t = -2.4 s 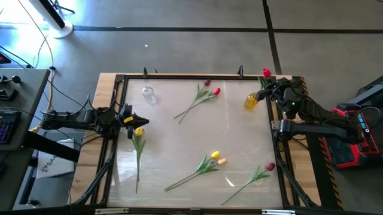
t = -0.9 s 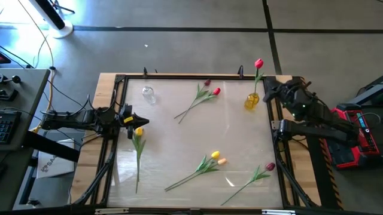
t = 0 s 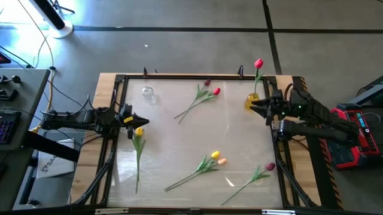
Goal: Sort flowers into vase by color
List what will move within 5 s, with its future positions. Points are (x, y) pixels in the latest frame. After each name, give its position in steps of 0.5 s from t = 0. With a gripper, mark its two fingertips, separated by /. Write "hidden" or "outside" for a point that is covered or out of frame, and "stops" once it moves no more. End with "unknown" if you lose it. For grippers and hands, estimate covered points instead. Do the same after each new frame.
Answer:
robot's left gripper: (149, 122)/(149, 122) (149, 122)/(149, 122) (149, 122)/(149, 122) (149, 119)/(149, 119) (149, 113)/(149, 113) (145, 104)/(146, 106) (148, 95)/(149, 98) (172, 102)/(173, 106) (196, 123)/(197, 127) (218, 141)/(219, 147) (233, 152)/(234, 158)
robot's right gripper: (249, 107)/(251, 103) (251, 102)/(252, 98) (252, 96)/(254, 93) (255, 91)/(257, 89) (254, 91)/(256, 89) (254, 93)/(256, 91) (253, 94)/(255, 92) (252, 96)/(254, 94) (251, 101)/(252, 100) (250, 113)/(251, 111) (251, 116)/(252, 114)

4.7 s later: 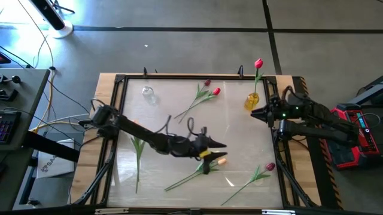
red tulip: (201, 102) (201, 102) (201, 102) (201, 102) (201, 102) (201, 102) (201, 102) (202, 101) (208, 98) (216, 93) (225, 82)
robot's left gripper: (227, 147)/(228, 153) (231, 152)/(232, 157) (218, 125)/(221, 130) (209, 98)/(211, 102) (204, 98)/(206, 102) (198, 102)/(200, 105) (192, 103)/(194, 107) (192, 108)/(193, 109) (197, 106)/(197, 106) (206, 105)/(206, 105) (214, 92)/(214, 92)
robot's right gripper: (250, 115)/(251, 112) (251, 117)/(253, 114) (251, 116)/(253, 113) (252, 110)/(254, 109) (251, 107)/(254, 107) (248, 108)/(252, 107) (247, 107)/(250, 106) (247, 107)/(250, 106) (247, 107)/(250, 107) (246, 107)/(249, 107) (244, 104)/(246, 103)

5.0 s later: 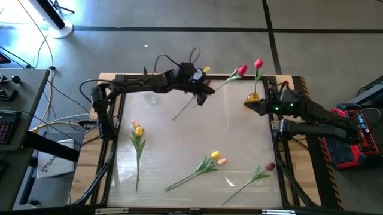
red tulip: (225, 82) (224, 72) (214, 77) (208, 79) (208, 79) (214, 76) (224, 73) (235, 70) (262, 69) (274, 77) (287, 75)
robot's left gripper: (214, 92)/(214, 92) (214, 83)/(214, 83) (199, 84)/(199, 84) (201, 89)/(201, 89) (201, 89)/(201, 89) (201, 88)/(201, 89) (197, 84)/(197, 91) (193, 83)/(193, 90) stops
robot's right gripper: (244, 104)/(246, 103) (245, 97)/(244, 94) (237, 98)/(234, 93) (218, 86)/(219, 78) (203, 82)/(204, 75) (203, 78)/(203, 77) (205, 77)/(205, 76) (227, 72)/(227, 72) (256, 68)/(256, 68) (267, 77)/(267, 77) (280, 73)/(280, 73)

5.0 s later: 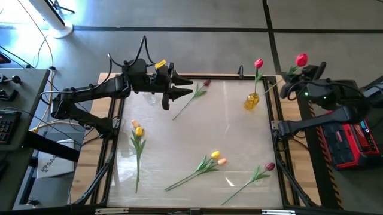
red tulip: (287, 75) (280, 76) (274, 77) (267, 78) (262, 81) stops
robot's right gripper: (280, 73)/(280, 73) (273, 74)/(273, 74) (270, 76)/(270, 76) (265, 73)/(265, 73) (257, 78)/(257, 78) (258, 82)/(258, 82) (260, 82)/(260, 82) (258, 83)/(261, 82) (258, 82)/(263, 81) (265, 80)/(270, 79) (271, 73)/(275, 72)

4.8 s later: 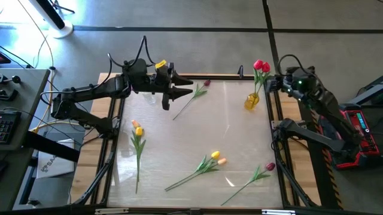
robot's right gripper: (269, 76)/(274, 76) (265, 70)/(269, 68) (250, 76)/(252, 72) (235, 92)/(235, 88) (227, 108)/(228, 104) (223, 122)/(225, 118) (234, 129)/(237, 127) (245, 133)/(250, 132) (251, 138)/(255, 136) (252, 140)/(256, 138) (253, 143)/(257, 141)

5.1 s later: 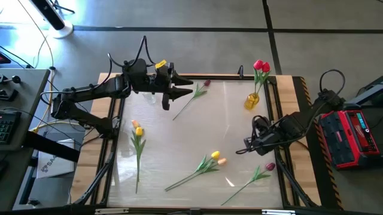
robot's right gripper: (253, 143)/(258, 142) (256, 143)/(261, 142) (250, 139)/(255, 137) (256, 148)/(261, 147) (255, 163)/(260, 163) (255, 172)/(260, 172) (253, 181)/(258, 181) (256, 186)/(261, 185) (249, 189)/(254, 189) (245, 186)/(251, 187) (244, 185)/(249, 185)

